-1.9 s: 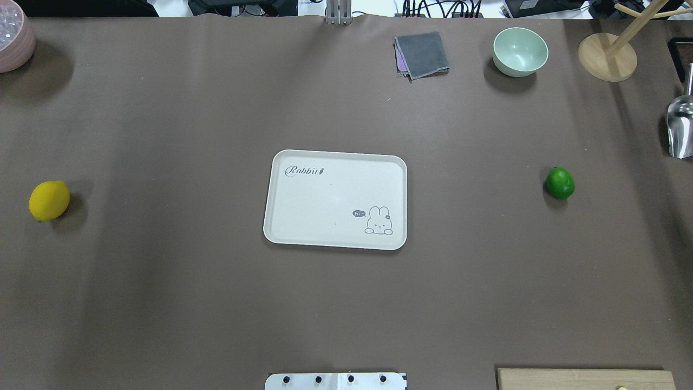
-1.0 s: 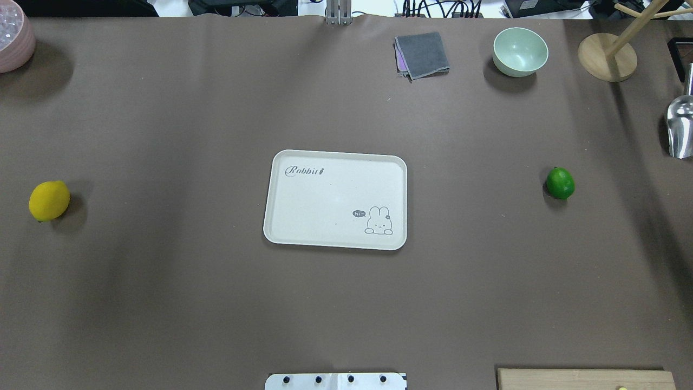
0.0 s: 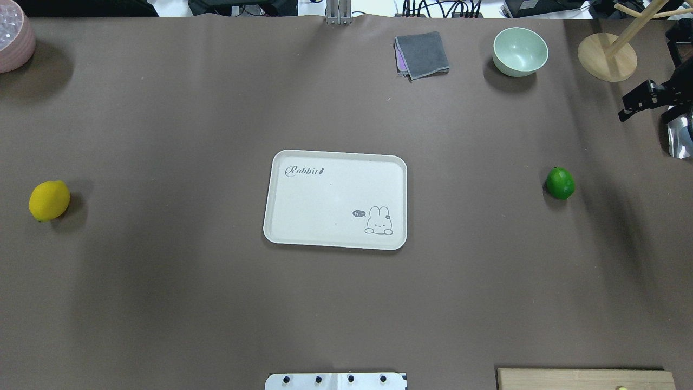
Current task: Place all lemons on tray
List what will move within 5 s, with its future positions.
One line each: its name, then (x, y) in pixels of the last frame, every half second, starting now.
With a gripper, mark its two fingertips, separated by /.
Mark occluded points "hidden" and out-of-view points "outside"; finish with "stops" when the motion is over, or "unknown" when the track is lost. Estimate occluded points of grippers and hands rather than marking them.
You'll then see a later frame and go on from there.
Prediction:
yellow lemon: (49, 200) (49, 200) (49, 200) (49, 200) (49, 200) (50, 202) (55, 208) (50, 211) (52, 212) (61, 207) (110, 172)
green lemon: (560, 183) (560, 183) (560, 183) (560, 183) (560, 183) (560, 183) (560, 183) (562, 182) (566, 158) (532, 136) (482, 138)
robot's left gripper: outside outside outside/(33, 155) (5, 178)/(47, 174) (10, 179)/(50, 174) (30, 181)/(69, 173) (37, 193)/(75, 187) (28, 205)/(63, 202) (38, 206)/(66, 203) (47, 203)/(76, 199) (78, 157)/(111, 151)
robot's right gripper: (622, 119)/(662, 121) (585, 123)/(624, 123) (564, 135)/(603, 134) (555, 148)/(593, 148) (547, 163)/(584, 162) (542, 174)/(580, 173) (540, 184)/(575, 183) (547, 184)/(568, 184) (551, 159)/(573, 160) (520, 136)/(541, 138) (468, 129)/(491, 131)

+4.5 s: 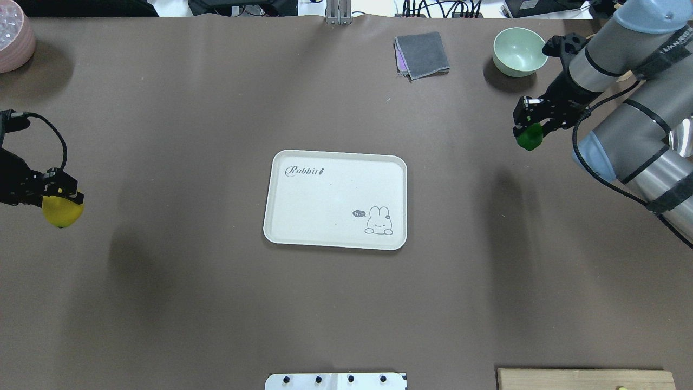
yellow lemon: (62, 207) (114, 169) (167, 134) (221, 146) (255, 163) (274, 180) (284, 199) (286, 207) (288, 209) (288, 207) (293, 203)
green lemon: (530, 134) (477, 138) (427, 144) (402, 166) (388, 177) (383, 180) stops
robot's left gripper: (48, 201)/(77, 196) (83, 152)/(116, 146) (150, 133)/(186, 128) (208, 147)/(242, 140) (238, 163)/(271, 154) (261, 181)/(291, 171) (267, 196)/(296, 187) (271, 203)/(299, 196) (266, 206)/(302, 197) (253, 196)/(295, 184) (182, 160)/(227, 152)
robot's right gripper: (515, 135)/(537, 137) (463, 129)/(486, 132) (414, 144)/(437, 147) (389, 168)/(412, 170) (374, 179)/(397, 181) (369, 177)/(397, 180) (368, 154)/(408, 159) (412, 125)/(452, 131) (505, 113)/(543, 115) (608, 123)/(646, 121) (685, 136)/outside

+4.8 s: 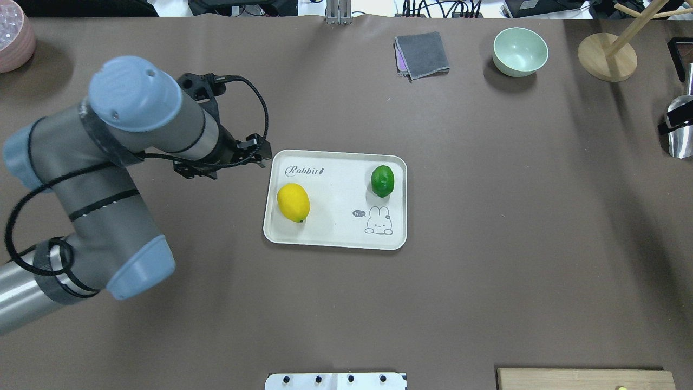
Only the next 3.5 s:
robot's left gripper: (215, 172)/(259, 162) (126, 136)/(172, 131) (35, 121)/(83, 118) outside/(22, 125) outside outside outside outside
robot's right gripper: (661, 132)/outside outside outside outside stops

